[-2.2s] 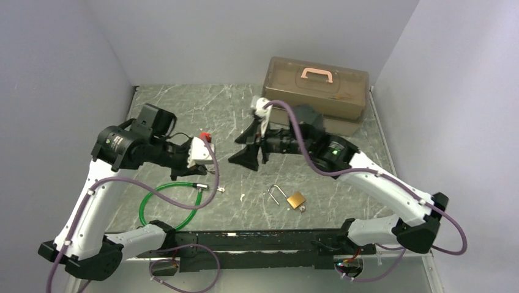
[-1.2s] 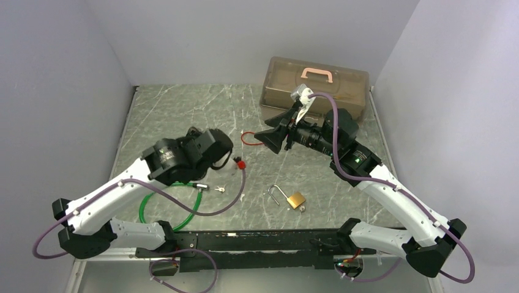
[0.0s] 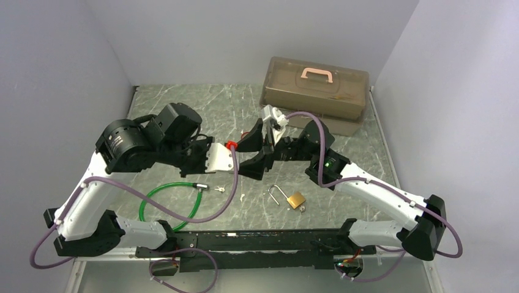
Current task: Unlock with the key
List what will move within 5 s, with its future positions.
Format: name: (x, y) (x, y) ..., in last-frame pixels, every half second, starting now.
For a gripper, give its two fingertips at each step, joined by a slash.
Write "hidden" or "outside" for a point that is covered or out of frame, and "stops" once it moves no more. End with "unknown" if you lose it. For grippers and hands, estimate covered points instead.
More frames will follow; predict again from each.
green cable lock: (171, 206) (171, 206) (171, 206) (171, 206) (171, 206) (171, 206) (171, 206) (171, 206) (173, 201) (166, 188) (163, 180)
small keys on a ring: hidden (221, 168) (221, 168) (220, 169) (226, 169) (239, 167) (244, 164) (247, 160) (248, 158) (232, 164) (223, 177)
robot's left gripper: (213, 166)/(213, 166) (217, 171)/(217, 171) (216, 170)/(216, 170) (216, 170)/(216, 170) (214, 152)/(215, 181) (190, 164)/(193, 187) (191, 171)/(190, 188) (192, 177)/(191, 190) (191, 181)/(191, 181) (171, 145)/(171, 145) (175, 173)/(175, 173)
robot's right gripper: (229, 168)/(228, 149) (223, 167)/(223, 158) (222, 167)/(222, 164) (221, 168)/(221, 167) (223, 169)/(223, 169) (238, 166)/(238, 166) (242, 161)/(243, 161) (247, 155)/(247, 154) (248, 153)/(248, 153) (239, 148)/(239, 148) (221, 171)/(222, 171)

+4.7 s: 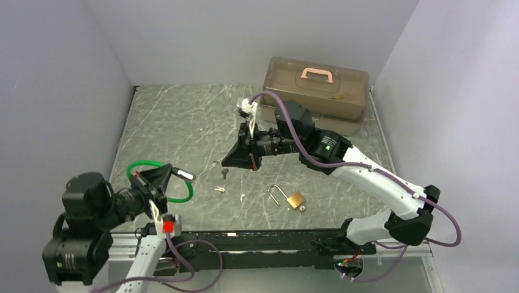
green cable lock: (161, 181) (165, 178) (168, 181) (170, 185) (171, 186) (170, 185) (168, 182) (164, 180) (162, 180) (155, 180) (151, 180)
small keys on a ring: (221, 168) (225, 186) (220, 188) (216, 189) (214, 190) (215, 189) (213, 187) (209, 185) (206, 184) (200, 184) (197, 185)
robot's right gripper: (222, 161)/(223, 161) (222, 181)/(222, 180) (222, 188)/(222, 188) (211, 187)/(211, 186) (210, 186)/(210, 185) (211, 184)/(211, 184) (211, 181)/(211, 181) (208, 180)/(208, 180) (205, 180)/(205, 180) (198, 181)/(198, 180) (196, 182)/(196, 182)

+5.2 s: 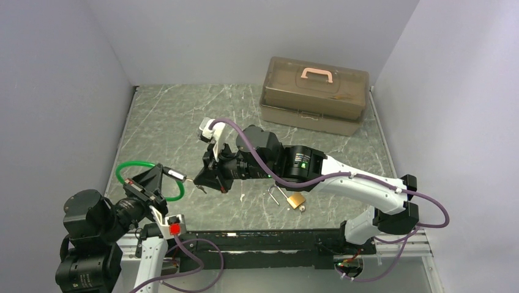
green cable lock: (151, 180) (152, 180) (153, 180) (154, 180) (153, 182) (157, 183) (165, 184) (191, 184) (195, 183) stops
small keys on a ring: (196, 185) (196, 184) (196, 184) (195, 184) (194, 184) (196, 181) (202, 181) (226, 180) (228, 186) (226, 187) (224, 190)
robot's left gripper: (163, 167)/(163, 167) (163, 166)/(163, 166) (161, 165)/(161, 165) (163, 166)/(163, 166) (162, 167)/(162, 167) (162, 164)/(162, 164) (171, 167)/(171, 167) (190, 169)/(190, 169) stops
robot's right gripper: (194, 181)/(194, 181) (191, 183)/(191, 183) (190, 180)/(190, 179) (192, 180)/(193, 180) (191, 179)/(191, 178) (186, 173)/(186, 173) (199, 176)/(199, 175) (225, 175)/(225, 175) (226, 180)/(227, 180) (225, 182)/(225, 181) (222, 185)/(222, 185)

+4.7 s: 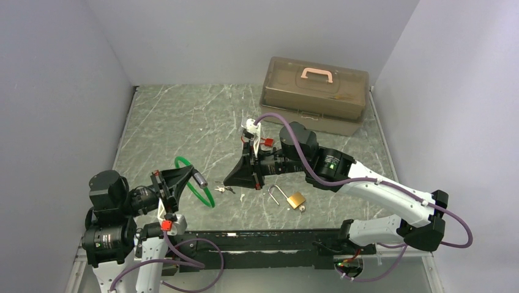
green cable lock: (195, 181) (193, 180) (191, 182) (186, 186) (178, 198) (181, 204) (181, 205) (182, 206) (179, 189) (180, 183) (182, 183)
small keys on a ring: (225, 187) (222, 192) (218, 187) (216, 183) (229, 176) (240, 169) (237, 167) (235, 164) (231, 160) (229, 164) (228, 168)
robot's left gripper: (193, 169)/(193, 169) (191, 166)/(191, 166) (190, 166)/(190, 166) (187, 166)/(187, 166) (184, 169)/(184, 172) (186, 174)/(188, 181) (188, 176)/(190, 185) (190, 182)/(190, 182) (185, 151)/(185, 151) (186, 156)/(186, 156) (187, 156)/(187, 156)
robot's right gripper: (224, 182)/(224, 182) (219, 186)/(219, 186) (211, 177)/(211, 177) (214, 178)/(215, 178) (234, 169)/(234, 169) (240, 164)/(240, 163) (237, 164)/(237, 164) (235, 159)/(235, 159) (229, 152)/(230, 151) (229, 159)/(229, 159) (226, 165)/(226, 165)

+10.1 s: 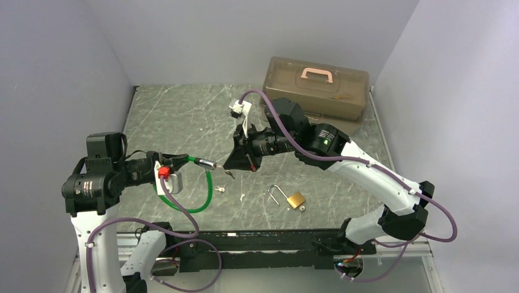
green cable lock: (182, 183) (180, 183) (177, 185) (178, 186) (182, 186) (185, 187) (184, 187) (186, 188) (188, 189) stops
robot's left gripper: (188, 158)/(188, 158) (186, 157)/(186, 157) (183, 162)/(183, 162) (184, 159)/(184, 159) (187, 160)/(187, 160) (189, 161)/(189, 161) (188, 161)/(188, 161) (192, 150)/(197, 176) (201, 166)/(201, 173) stops
robot's right gripper: (224, 166)/(224, 166) (221, 164)/(221, 164) (218, 167)/(218, 167) (213, 165)/(214, 165) (211, 169)/(216, 157) (206, 164)/(211, 153) (206, 167)/(208, 164) (211, 172)/(212, 168) (210, 174)/(211, 169) (214, 166)/(218, 155) (235, 159)/(238, 150)

